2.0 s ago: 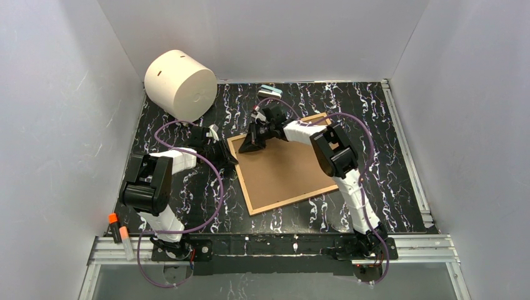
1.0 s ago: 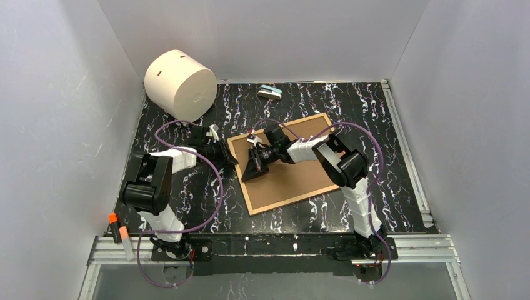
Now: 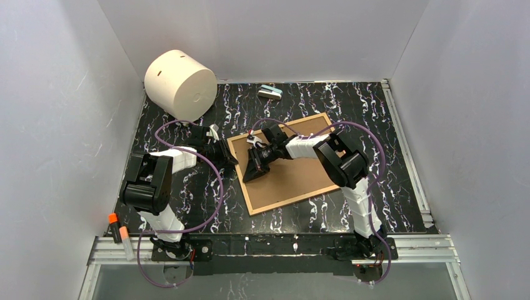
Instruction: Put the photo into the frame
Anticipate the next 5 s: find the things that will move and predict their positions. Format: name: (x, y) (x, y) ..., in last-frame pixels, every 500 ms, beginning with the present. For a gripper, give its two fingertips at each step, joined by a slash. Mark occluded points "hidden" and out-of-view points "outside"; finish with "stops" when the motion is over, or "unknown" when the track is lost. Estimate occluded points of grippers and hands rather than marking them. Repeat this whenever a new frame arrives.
robot's left gripper: (234, 164)/(236, 163) (234, 164)/(236, 163) (223, 149)/(235, 144) (235, 131)/(249, 128) (244, 135)/(254, 135) (236, 161)/(241, 160) (242, 188)/(250, 186) (228, 186)/(239, 179) (228, 186)/(238, 179) (231, 186)/(243, 177) (240, 182)/(248, 174)
robot's right gripper: (244, 181)/(245, 181) (242, 179)/(247, 180) (282, 154)/(294, 158) (313, 171)/(329, 180) (319, 191)/(333, 200) (326, 170)/(334, 175) (306, 134)/(321, 140) (248, 157)/(261, 158) (249, 159)/(254, 160) (251, 160)/(252, 160) (245, 157)/(245, 157)

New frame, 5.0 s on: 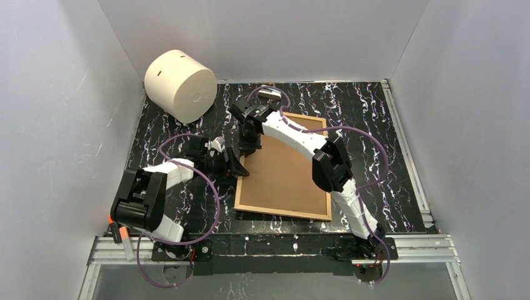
wooden picture frame with cat photo: (286, 163) (276, 152) (266, 139) (246, 119) (251, 124) (263, 135) (271, 147) (280, 161) (276, 169) (276, 169) (280, 172)
robot's left gripper: (240, 181)/(248, 174) (247, 169)/(248, 167) (239, 131)/(241, 130) (230, 106)/(233, 105) (244, 104)/(246, 105) (263, 127)/(265, 128) (273, 138)/(285, 150) (282, 141)/(300, 152) (243, 148)/(263, 147) (222, 182)/(243, 175) (214, 212)/(235, 202)
robot's right gripper: (243, 155)/(244, 155) (241, 148)/(243, 148) (263, 99)/(280, 108) (298, 112)/(314, 122) (292, 114)/(308, 127) (285, 90)/(298, 108) (299, 110)/(307, 118) (318, 143)/(321, 147) (313, 157)/(316, 161) (315, 156)/(320, 163) (330, 157)/(345, 172)

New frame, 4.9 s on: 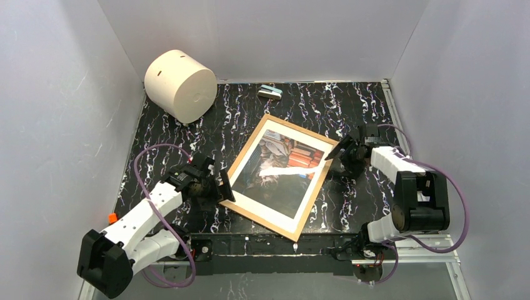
wooden picture frame with cat photo: (280, 172) (280, 173) (279, 173) (279, 170) (283, 168) (287, 171) (288, 171) (289, 170) (286, 160) (279, 154) (277, 152)
robot's left gripper: (214, 209)/(235, 199) (221, 218)/(242, 208) (225, 203)/(246, 194) (223, 177)/(244, 169) (234, 144)/(253, 137) (220, 163)/(242, 157) (226, 209)/(247, 201) (239, 195)/(256, 183) (243, 161)/(257, 148) (237, 149)/(253, 138) (209, 143)/(230, 134)
robot's right gripper: (327, 158)/(341, 174) (320, 125)/(335, 137) (319, 141)/(334, 151) (325, 164)/(340, 175) (317, 194)/(331, 206) (320, 140)/(335, 151) (309, 121)/(323, 131) (306, 129)/(319, 138) (314, 138)/(328, 146) (306, 155)/(321, 165) (340, 124)/(360, 135)

